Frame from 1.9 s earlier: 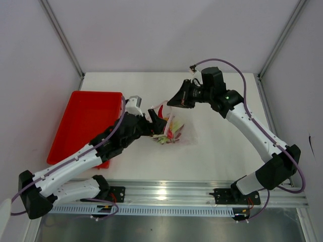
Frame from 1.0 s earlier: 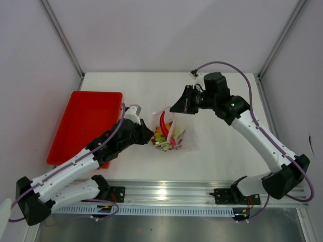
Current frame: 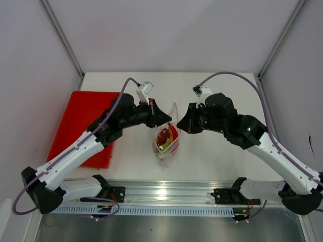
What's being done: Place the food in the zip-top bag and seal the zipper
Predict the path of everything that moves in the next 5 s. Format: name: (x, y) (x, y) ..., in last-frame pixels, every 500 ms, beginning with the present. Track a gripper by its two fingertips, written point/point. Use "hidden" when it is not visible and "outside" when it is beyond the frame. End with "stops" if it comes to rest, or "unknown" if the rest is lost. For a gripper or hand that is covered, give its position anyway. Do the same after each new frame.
clear zip-top bag of toy food: (167, 136) (170, 148) (175, 145) (178, 144) (181, 144) (182, 144) (181, 146) (179, 148) stops
robot's left gripper: (171, 118)/(171, 118) (168, 123)/(172, 126) (152, 125)/(160, 129) (143, 137)/(154, 139) (151, 141)/(154, 142) (162, 142)/(162, 142) (161, 145)/(161, 145) (154, 149)/(160, 150) (150, 152)/(155, 153) stops
robot's right gripper: (177, 125)/(177, 125) (174, 126)/(174, 126) (175, 126)/(175, 126) (175, 126)/(175, 126) (174, 126)/(174, 126) (167, 129)/(167, 129) (162, 131)/(162, 131) (157, 137)/(157, 137) (157, 139)/(157, 139) (155, 143)/(156, 143) (146, 144)/(154, 143)

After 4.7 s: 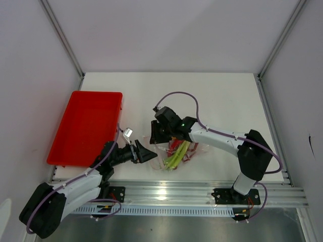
clear zip-top bag of toy food: (178, 149) (178, 150) (178, 149) (177, 148) (176, 147) (176, 147) (176, 147) (177, 147) (176, 146) (170, 143) (155, 152)
robot's left gripper: (150, 154)/(157, 154) (151, 149)/(156, 151) (152, 150)/(157, 151) (150, 151)/(156, 151) (149, 154)/(155, 152) (148, 155)/(155, 153) (150, 155)/(155, 152) (154, 151)/(155, 151) (157, 147)/(157, 147) (158, 132)/(158, 132) (156, 135)/(156, 135)
robot's right gripper: (151, 143)/(154, 142) (148, 140)/(158, 139) (168, 143)/(168, 143) (163, 152)/(163, 152) (161, 156)/(161, 156) (158, 159)/(158, 159) (157, 159)/(157, 159) (158, 161)/(158, 161) (169, 155)/(169, 155) (187, 137)/(187, 137) (186, 130)/(191, 129)

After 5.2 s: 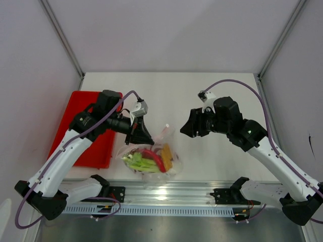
clear zip-top bag of toy food: (150, 156) (149, 171) (150, 171) (152, 172) (154, 172) (155, 172) (163, 174) (168, 173) stops
robot's left gripper: (155, 143)/(155, 143) (153, 154)/(153, 154) (154, 153)/(154, 153) (154, 152)/(154, 152) (155, 152)/(155, 152) (155, 151)/(155, 151) (158, 140)/(156, 156) (175, 138)/(174, 151) (179, 144)/(178, 151) (177, 147)/(177, 151) (177, 151)/(177, 151)
robot's right gripper: (181, 130)/(188, 128) (172, 141)/(177, 137) (174, 153)/(176, 148) (168, 159)/(168, 156) (170, 160)/(171, 157) stops

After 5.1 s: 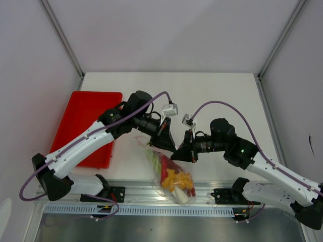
clear zip-top bag of toy food: (169, 171) (174, 171) (176, 171) (177, 171) (174, 169) (174, 169) (176, 169) (175, 168) (175, 163) (181, 159) (183, 157)
robot's left gripper: (176, 151)/(176, 151) (177, 151)/(177, 151) (176, 151)/(176, 151) (172, 154)/(172, 154) (175, 149)/(175, 149) (175, 148)/(175, 148) (176, 148)/(176, 148) (176, 147)/(176, 147) (177, 144)/(177, 144) (177, 140)/(177, 140) (169, 138)/(169, 138)
robot's right gripper: (170, 158)/(170, 158) (174, 156)/(174, 156) (175, 153)/(175, 153) (175, 153)/(175, 153) (169, 159)/(172, 152) (167, 158)/(167, 158) (172, 153)/(172, 153) (170, 152)/(170, 152) (171, 147)/(171, 147) (176, 139)/(176, 139) (184, 136)/(184, 136)

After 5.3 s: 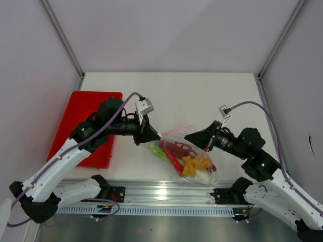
clear zip-top bag of toy food: (184, 155) (171, 154) (160, 153) (156, 153) (157, 154) (158, 157) (160, 151) (167, 145) (168, 145) (175, 144) (182, 144)
robot's left gripper: (160, 137)/(160, 137) (153, 140)/(153, 140) (154, 136)/(154, 136) (154, 138)/(154, 138) (154, 139)/(154, 139) (154, 140)/(154, 140) (153, 134)/(153, 134) (151, 131)/(151, 131) (145, 131)/(145, 131) (138, 138)/(139, 138) (130, 131)/(143, 142)
robot's right gripper: (185, 136)/(185, 136) (187, 134)/(187, 134) (180, 130)/(188, 120) (173, 132)/(180, 119) (167, 143)/(172, 131) (163, 139)/(164, 137) (164, 130)/(164, 130) (176, 123)/(176, 123) (178, 123)/(178, 123) (184, 122)/(184, 122) (188, 122)/(188, 122)

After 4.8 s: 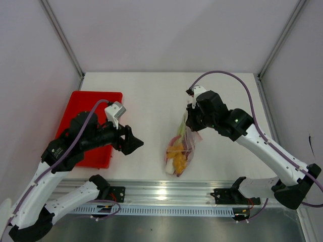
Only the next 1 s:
clear zip-top bag of toy food: (181, 147) (184, 139) (188, 138)
robot's right gripper: (186, 123)/(186, 123) (197, 115)/(197, 115) (201, 111)/(203, 110)

